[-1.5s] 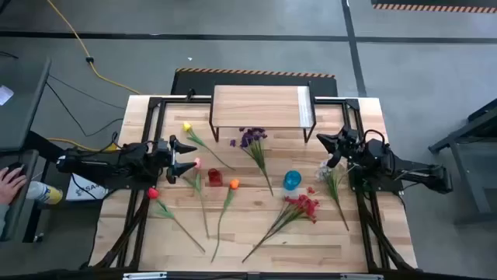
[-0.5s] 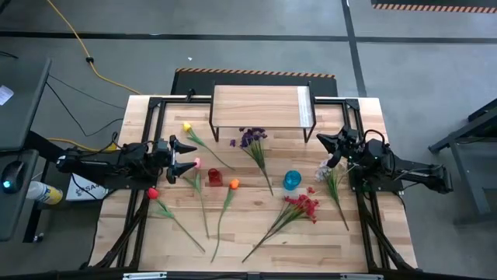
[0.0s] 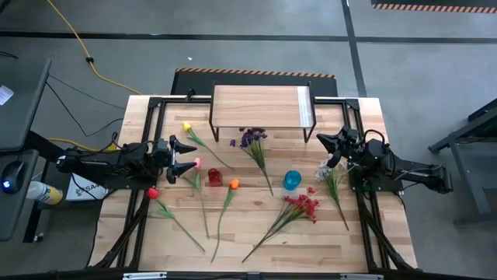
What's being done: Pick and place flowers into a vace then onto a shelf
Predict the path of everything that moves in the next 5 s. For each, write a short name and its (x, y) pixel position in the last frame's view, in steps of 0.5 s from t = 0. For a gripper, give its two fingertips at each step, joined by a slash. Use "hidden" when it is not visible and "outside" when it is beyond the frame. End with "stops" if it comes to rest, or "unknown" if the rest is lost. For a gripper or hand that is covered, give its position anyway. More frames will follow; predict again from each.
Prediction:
robot's left gripper: (197, 149)/(197, 164) (197, 149)/(197, 164) (197, 149)/(197, 164) (196, 145)/(197, 160) (183, 132)/(179, 146) (180, 124)/(182, 135) (180, 128)/(187, 138) (182, 128)/(189, 139) (176, 138)/(192, 141) (186, 148)/(203, 147) (196, 147)/(212, 143)
robot's right gripper: (317, 135)/(317, 135) (317, 135)/(317, 135) (317, 135)/(317, 135) (317, 135)/(317, 135) (328, 126)/(328, 126) (376, 113)/(376, 113) (345, 91)/(345, 91) (331, 90)/(331, 90) (331, 90)/(331, 90) (331, 91)/(331, 91) (326, 98)/(326, 98)

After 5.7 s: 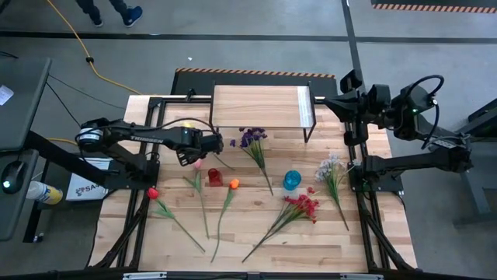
yellow tulip: (203, 143) (203, 143) (203, 143) (202, 143) (201, 142) (200, 138) (201, 133) (194, 126) (197, 117) (201, 108) (201, 111)
robot's left gripper: (201, 154)/(214, 147) (207, 155)/(221, 149) (206, 154)/(219, 148) (203, 155)/(217, 149) (203, 155)/(213, 151) (207, 152)/(207, 152) (206, 139)/(206, 139) (195, 135)/(195, 135) (196, 132)/(196, 132) (203, 123)/(204, 123) (217, 139)/(217, 140)
robot's right gripper: (324, 100)/(324, 100) (323, 100)/(323, 100) (323, 100)/(323, 100) (323, 101)/(323, 101) (323, 101)/(323, 101) (323, 101)/(323, 101) (323, 101)/(323, 101) (323, 101)/(323, 101) (323, 100)/(323, 100) (309, 108)/(309, 108) (293, 134)/(293, 134)

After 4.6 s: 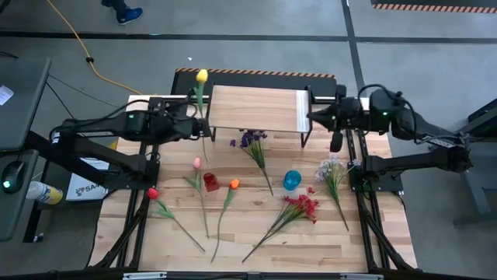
yellow tulip: (202, 105) (200, 114) (199, 123) (198, 130) (200, 137) (204, 141) (206, 145) (216, 156) stops
robot's left gripper: (206, 123)/(206, 123) (220, 148)/(220, 148) (207, 141)/(208, 141) (204, 146)/(204, 147) (205, 150)/(205, 150) (207, 155)/(208, 156) (207, 157)/(208, 157) (208, 158)/(210, 159) (205, 158)/(208, 160) (191, 180)/(195, 183) (186, 200)/(196, 205)
robot's right gripper: (306, 117)/(306, 117) (289, 136)/(289, 136) (283, 136)/(283, 136) stops

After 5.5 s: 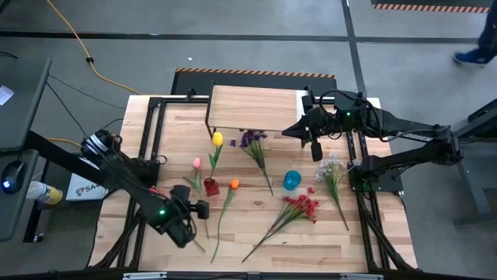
pink tulip: (199, 191) (199, 191) (199, 191) (199, 191) (199, 191) (197, 191) (193, 181) (190, 169) (193, 156) (200, 147) (203, 148)
robot's left gripper: (190, 203)/(208, 204) (191, 200)/(210, 200) (197, 204)/(215, 207) (194, 204)/(212, 207) (192, 208)/(207, 207) (196, 207)/(196, 207) (184, 203)/(185, 202) (193, 186)/(194, 186) (196, 183)/(197, 183) (204, 159)/(204, 159) (209, 163)/(209, 163)
robot's right gripper: (282, 133)/(282, 133) (282, 135)/(282, 134) (282, 135)/(282, 135) (283, 146)/(283, 146) (284, 154)/(284, 154) stops

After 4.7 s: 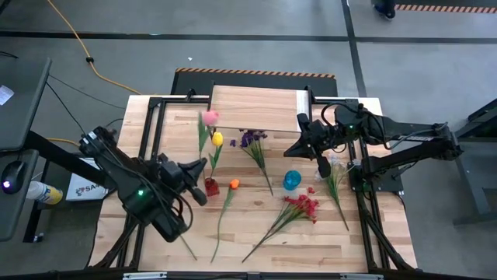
pink tulip: (204, 144) (203, 151) (205, 157) (206, 160) (208, 158) (210, 156) (210, 162) stops
robot's left gripper: (207, 159)/(207, 160) (209, 166)/(210, 167) (210, 169)/(211, 170) (209, 168)/(209, 169) (210, 162)/(211, 163) (209, 168)/(211, 170) (209, 172)/(212, 174) (205, 177)/(209, 180) (196, 185)/(199, 188) (196, 210)/(199, 213) (193, 223)/(196, 226)

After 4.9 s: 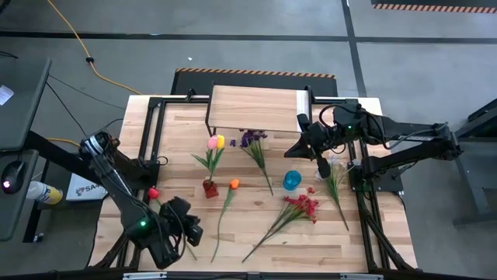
robot's left gripper: (197, 219)/(200, 221) (184, 231)/(188, 232) (176, 234)/(180, 235) (169, 229)/(184, 233) (171, 233)/(190, 239) (171, 230)/(190, 232) (174, 229)/(193, 231) (175, 227)/(193, 230) (171, 233)/(190, 233) (175, 238)/(190, 239) (182, 239)/(190, 240)
robot's right gripper: (284, 156)/(284, 156) (284, 156)/(284, 156) (284, 156)/(284, 156) (284, 156)/(284, 156) (284, 156)/(284, 156) (284, 156)/(284, 156) (284, 156)/(284, 156) (284, 156)/(284, 156) (284, 156)/(284, 156) (286, 161)/(286, 161) (288, 168)/(288, 168)

